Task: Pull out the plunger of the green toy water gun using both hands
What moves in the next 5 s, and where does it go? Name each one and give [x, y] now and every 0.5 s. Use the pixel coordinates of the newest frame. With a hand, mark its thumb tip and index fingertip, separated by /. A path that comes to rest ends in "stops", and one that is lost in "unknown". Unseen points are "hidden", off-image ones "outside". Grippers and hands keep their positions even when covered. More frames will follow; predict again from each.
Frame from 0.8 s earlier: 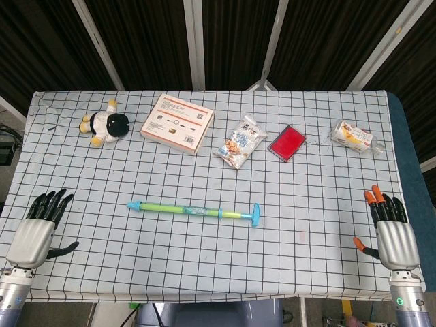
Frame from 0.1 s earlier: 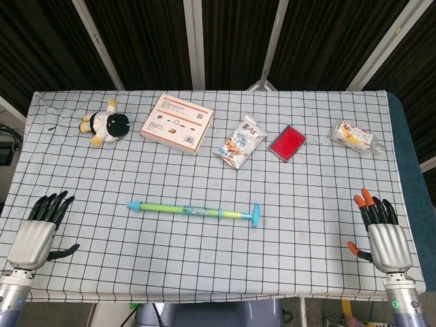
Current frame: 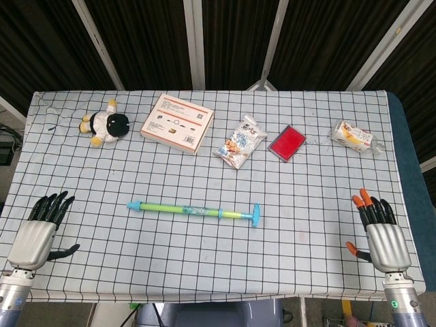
left robot hand: [79, 245]/[74, 198] [78, 245]/[73, 198] [77, 245]/[72, 197] [76, 245]/[70, 197] [77, 244]/[71, 196] [78, 244]/[71, 196] [79, 244]/[72, 196] [99, 232]/[96, 191] [124, 220]/[124, 189] [144, 218]/[145, 195] [153, 218]/[153, 200]
right robot hand: [347, 243]/[354, 197] [312, 237]/[312, 200] [265, 233]/[262, 205] [244, 226]/[242, 205] [243, 223]/[243, 207] [246, 221]/[246, 210] [247, 221]/[248, 212] [250, 219]/[251, 211] [253, 217]/[255, 209] stops

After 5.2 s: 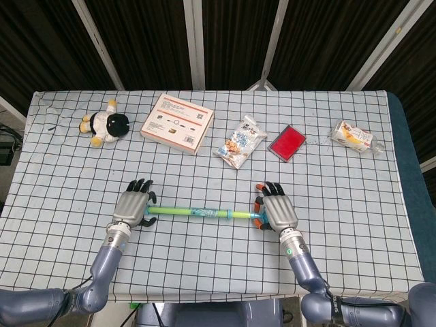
green and blue toy water gun: [202, 213] [203, 213] [204, 212] [205, 209] [208, 206] [212, 204] [217, 204] [220, 204] [220, 189] stops
left robot hand: [155, 219]/[155, 202] [155, 218]/[153, 205] [150, 217]/[148, 206] [140, 215]/[137, 204] [130, 212]/[126, 200] [125, 211]/[122, 200] [126, 213]/[123, 201] [126, 213]/[123, 201] [128, 219]/[131, 177] [120, 228]/[119, 182] [82, 242]/[75, 194]
right robot hand: [255, 219]/[256, 211] [257, 219]/[258, 211] [263, 217]/[264, 208] [276, 213]/[277, 206] [293, 211]/[294, 203] [305, 210]/[307, 202] [314, 208]/[316, 200] [320, 207]/[322, 199] [327, 206]/[331, 170] [330, 222]/[335, 180] [356, 238]/[361, 195]

